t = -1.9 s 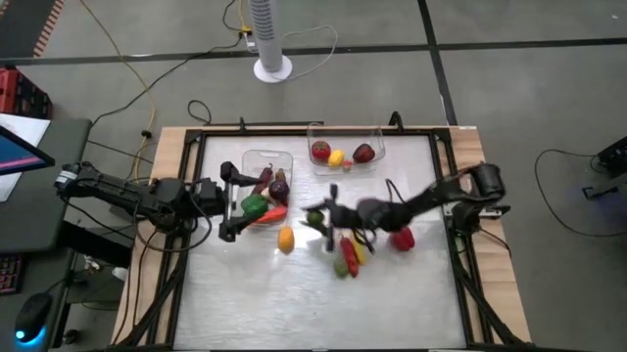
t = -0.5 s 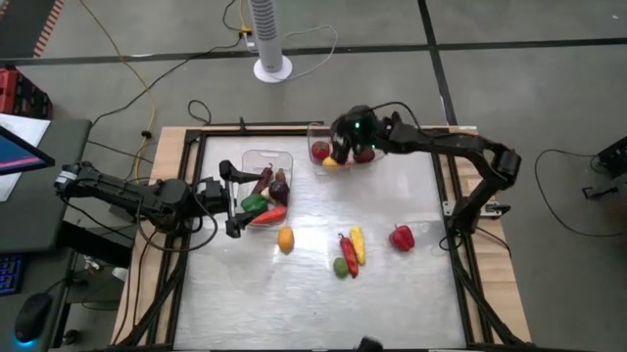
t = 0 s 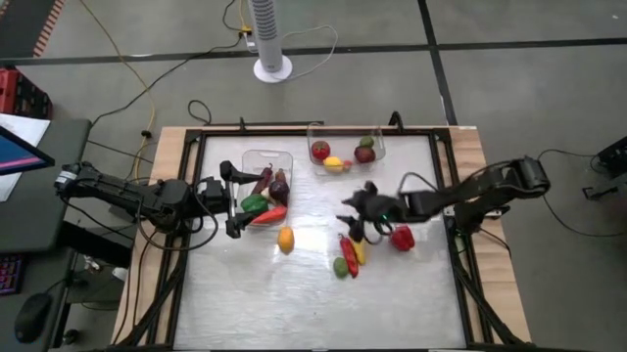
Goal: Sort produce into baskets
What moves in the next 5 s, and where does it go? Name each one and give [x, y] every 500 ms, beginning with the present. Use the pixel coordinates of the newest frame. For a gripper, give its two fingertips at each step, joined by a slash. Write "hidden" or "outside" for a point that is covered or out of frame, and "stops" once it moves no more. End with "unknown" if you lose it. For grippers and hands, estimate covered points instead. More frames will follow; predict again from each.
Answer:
yellow corn cob: [358, 245] [358, 245] [362, 247] [362, 241] [340, 217] [303, 198] [286, 192] [268, 186] [258, 182] stops
robot's right gripper: [336, 217]/[342, 202] [346, 230]/[355, 218] [346, 236]/[355, 225] [348, 232]/[353, 225] [319, 202]/[323, 193] [268, 183]/[270, 174] [250, 183]/[253, 169] [286, 232]/[287, 214] [323, 273]/[324, 255] [324, 274]/[326, 257] [325, 268]/[325, 258]

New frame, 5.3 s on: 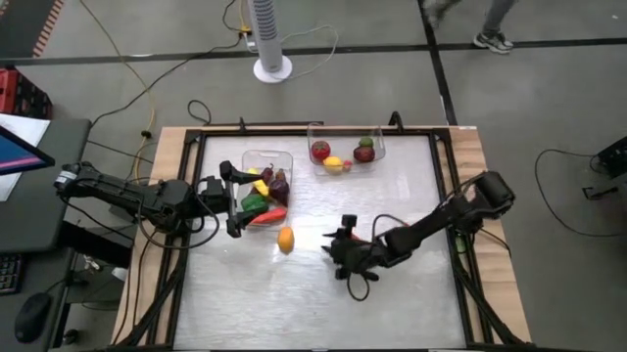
red chili pepper: [361, 243] [361, 243] [361, 243] [361, 243] [361, 243] [361, 242] [352, 234] [307, 206] [268, 204] [271, 210] [271, 209]
robot's right gripper: [322, 247]/[324, 235] [327, 175]/[333, 165] [334, 139]/[342, 127] [334, 180]/[342, 164] [346, 234]/[353, 219] [345, 243]/[353, 229] [341, 238]/[345, 229] [293, 209]/[295, 198] [257, 206]/[258, 190] [280, 238]/[277, 219] [336, 236]/[340, 218]

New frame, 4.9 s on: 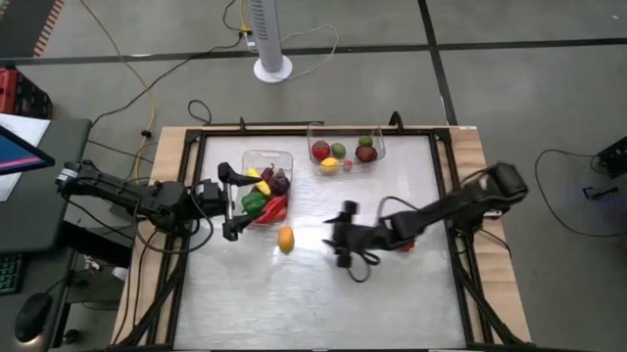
red bell pepper: [402, 238] hidden [402, 238] [402, 238] [403, 242] [403, 242] [402, 243] [400, 242] [390, 237] [378, 233] [379, 233]
robot's right gripper: [321, 240]/[324, 221] [377, 228]/[385, 213] [386, 232]/[396, 220] [387, 232]/[394, 222] [381, 225]/[386, 218] [378, 241]/[382, 228] [396, 252]/[405, 232] [392, 249]/[400, 230] [386, 245]/[394, 225] [383, 240]/[393, 220] [379, 236]/[391, 218]

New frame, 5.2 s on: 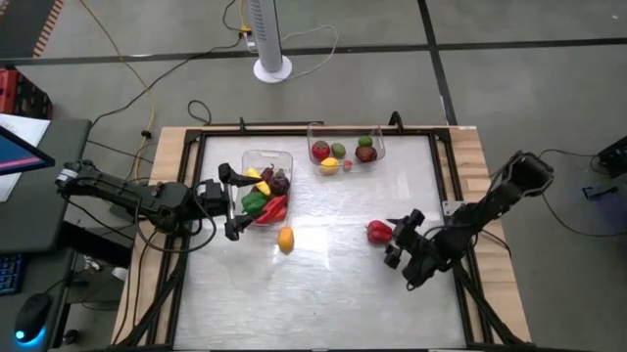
red bell pepper: [379, 233] [379, 233] [380, 234] [375, 234] [348, 207] [304, 192] [276, 188] [275, 195] stops
robot's right gripper: [376, 235]/[387, 218] [375, 238]/[382, 219] [380, 247]/[383, 223] [377, 245]/[379, 226] [347, 221]/[351, 201] [301, 200]/[304, 180] [271, 204]/[273, 180] [296, 236]/[295, 211] [282, 260]/[283, 234] [282, 256]/[284, 231] [282, 253]/[285, 229]

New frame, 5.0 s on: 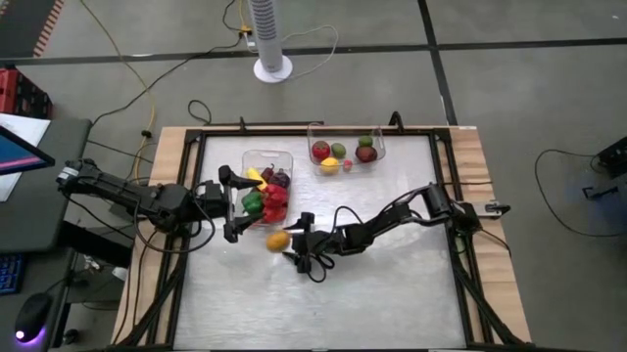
orange mango: [278, 241] [276, 240] [276, 241] [273, 242] [270, 243] [278, 239] [310, 211] [342, 152] stops
robot's left gripper: [262, 183]/[266, 213] [262, 183]/[266, 213] [262, 183]/[266, 213] [262, 183]/[266, 212] [263, 183]/[266, 213] [263, 184]/[266, 213] [263, 185]/[267, 214] [262, 181]/[266, 210] [257, 173]/[265, 201] [249, 174]/[256, 201] [233, 171]/[241, 193]
robot's right gripper: [282, 253]/[285, 229] [280, 250]/[282, 230] [275, 254]/[277, 234] [272, 254]/[273, 234] [269, 254]/[270, 235] [279, 247]/[279, 232] [311, 223]/[312, 207] [340, 161]/[348, 149] [344, 155]/[355, 140] [365, 163]/[376, 149] [384, 183]/[390, 165]

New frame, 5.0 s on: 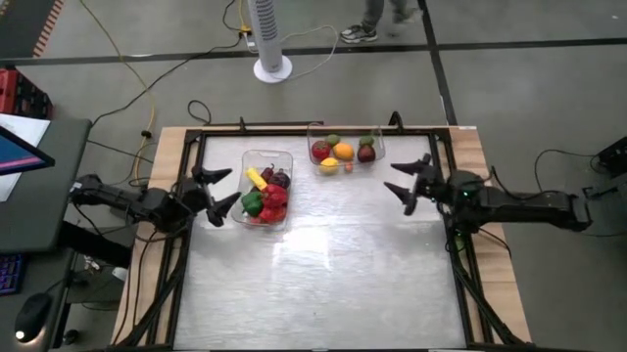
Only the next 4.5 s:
robot's left gripper: [233, 171]/[241, 193] [235, 180]/[241, 200] [236, 182]/[244, 206] stops

